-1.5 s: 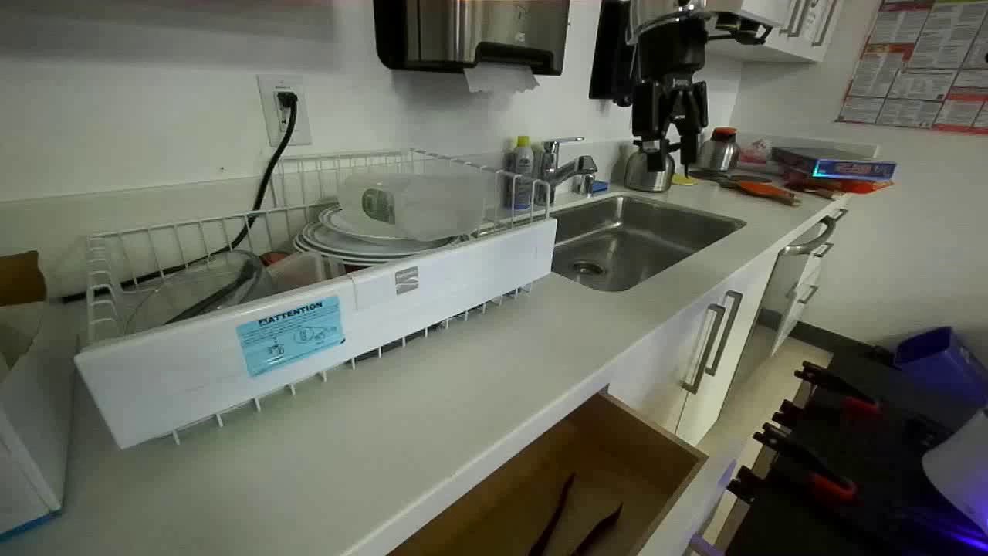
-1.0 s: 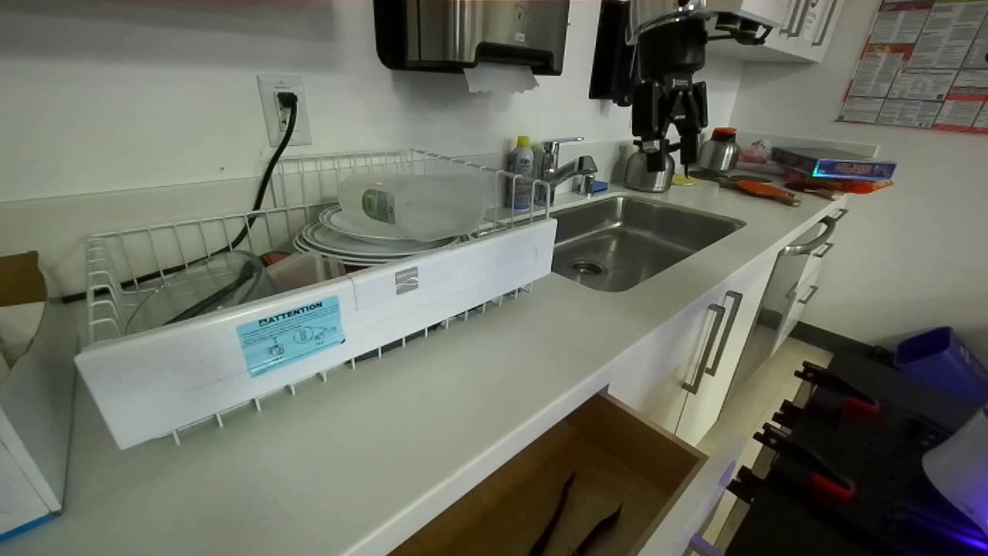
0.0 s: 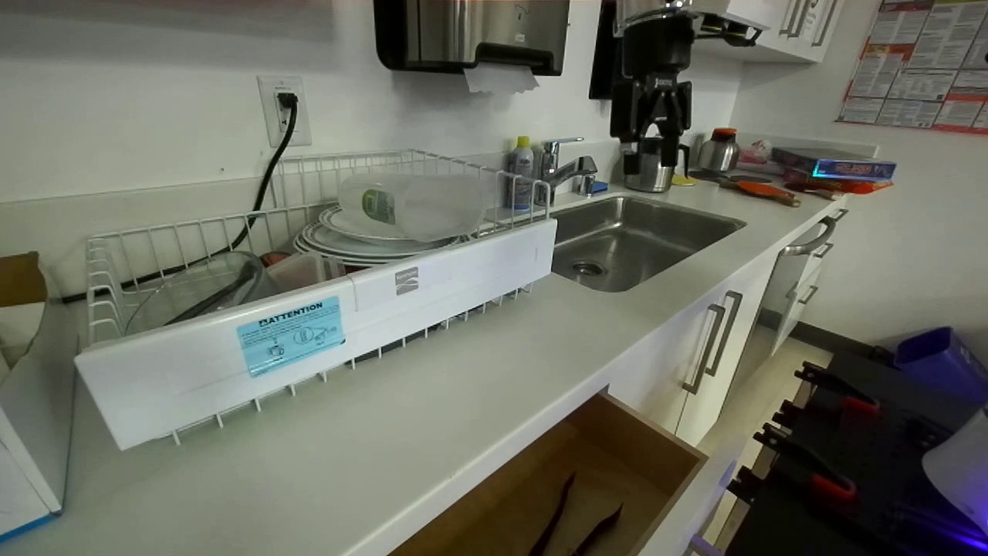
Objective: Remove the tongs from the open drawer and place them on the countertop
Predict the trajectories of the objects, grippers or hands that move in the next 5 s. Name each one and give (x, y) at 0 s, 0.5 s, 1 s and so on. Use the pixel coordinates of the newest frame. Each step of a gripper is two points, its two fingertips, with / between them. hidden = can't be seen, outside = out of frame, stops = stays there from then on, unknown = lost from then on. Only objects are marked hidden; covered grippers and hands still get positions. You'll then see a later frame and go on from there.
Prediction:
gripper: (666, 166)/(634, 174) (645, 186)/(605, 192) (644, 195)/(604, 203) (635, 264)/(591, 279) (638, 369)/(594, 389) (640, 382)/(597, 403) (642, 433)/(597, 477) (592, 499)/outside (586, 495)/(535, 554) (577, 504)/outside (584, 546)/outside

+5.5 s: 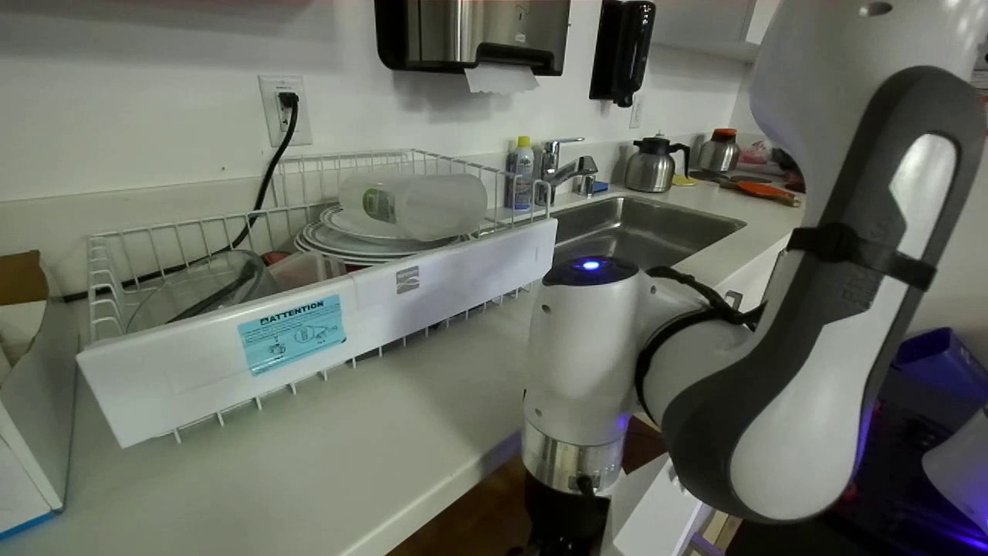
gripper: outside outside outside outside outside outside (565, 520)/outside (579, 485)/outside (565, 511)/outside (549, 522)/outside (538, 535)/outside

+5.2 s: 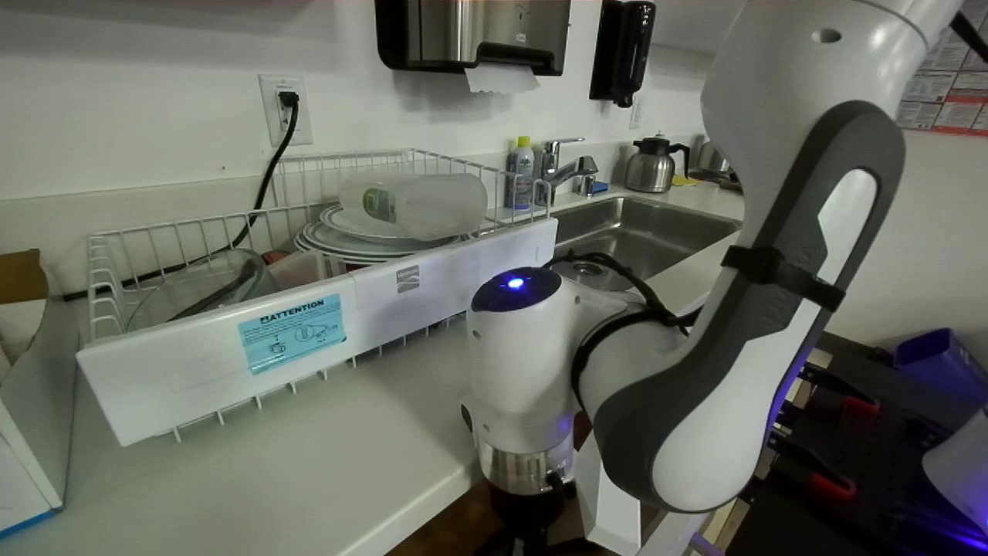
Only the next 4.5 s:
black tongs: (533, 544) (533, 542) (551, 528) (571, 512) (579, 467) (563, 405) (522, 358) (480, 312) (469, 336) (461, 364)
gripper: (536, 547)/outside outside outside (546, 543)/(550, 554) (582, 498)/(589, 509) (567, 414)/(575, 425) (526, 372)/(532, 382) (472, 320)/(475, 329) (454, 358)/(456, 366) (447, 355)/(453, 380)

